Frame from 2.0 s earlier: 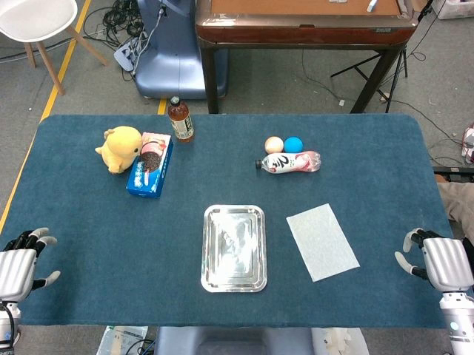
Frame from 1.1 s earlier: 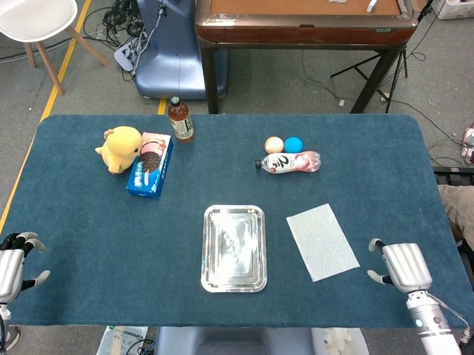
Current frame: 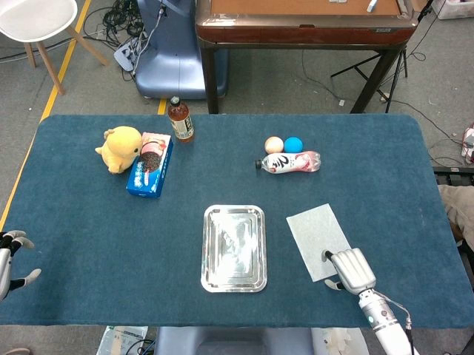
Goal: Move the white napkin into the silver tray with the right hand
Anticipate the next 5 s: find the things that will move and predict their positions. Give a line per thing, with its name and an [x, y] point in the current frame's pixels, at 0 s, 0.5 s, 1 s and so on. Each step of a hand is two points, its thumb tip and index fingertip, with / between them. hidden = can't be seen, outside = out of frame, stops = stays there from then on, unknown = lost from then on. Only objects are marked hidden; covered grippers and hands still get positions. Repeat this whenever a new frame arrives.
white napkin: [322, 242] [322, 242] [322, 241] [321, 238] [313, 230] [297, 222] [272, 220] [244, 221] [218, 229] [231, 229] [238, 228]
left robot hand: [39, 271]/[33, 248] [38, 270]/[31, 248] [35, 270]/[28, 247] [31, 269]/[22, 246] [26, 269]/[18, 246] [22, 269]/[12, 246] [20, 269]/[10, 246] [19, 271]/[10, 248] [21, 272]/[12, 248] stops
right robot hand: [325, 281]/[324, 261] [322, 281]/[321, 262] [321, 278]/[320, 263] [320, 267]/[320, 261] [311, 250]/[311, 243] [285, 236]/[285, 229] [260, 231]/[258, 224] [234, 231]/[231, 224] [221, 244]/[218, 237] [233, 246]/[230, 239] [238, 246]/[236, 239]

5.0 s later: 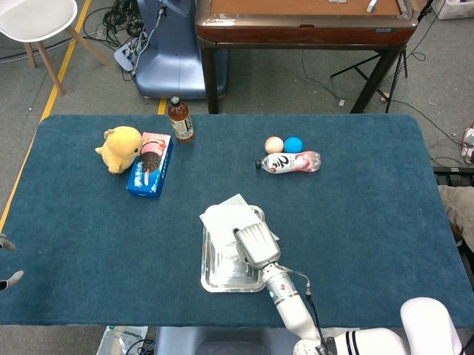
white napkin: [238, 228] [233, 236] [230, 243] [229, 249] stops
right robot hand: [238, 246]/[236, 239] [235, 254]/[233, 247] [231, 263]/[230, 257] [231, 275]/[229, 264] [230, 283]/[226, 258] [232, 274]/[226, 245] [247, 250]/[240, 234] [247, 241]/[238, 224] [241, 240]/[230, 220] [237, 240]/[226, 221] [244, 239]/[234, 219]

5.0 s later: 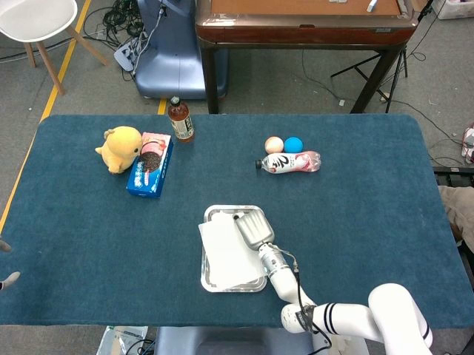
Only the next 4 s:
left robot hand: [19, 273]/[10, 250] [21, 273]/[14, 250] [22, 273]/[15, 250] [20, 273]/[12, 249] [21, 273]/[12, 249] [22, 273]/[14, 250] [25, 274]/[18, 249] [31, 276]/[24, 245] [38, 277]/[33, 240]
right robot hand: [244, 239]/[234, 219] [253, 237]/[244, 217] [248, 239]/[239, 218] [246, 241]/[236, 221] [249, 241]/[239, 221] [250, 238]/[238, 212] [275, 236]/[262, 203] [328, 244]/[319, 211] [365, 257]/[364, 229]

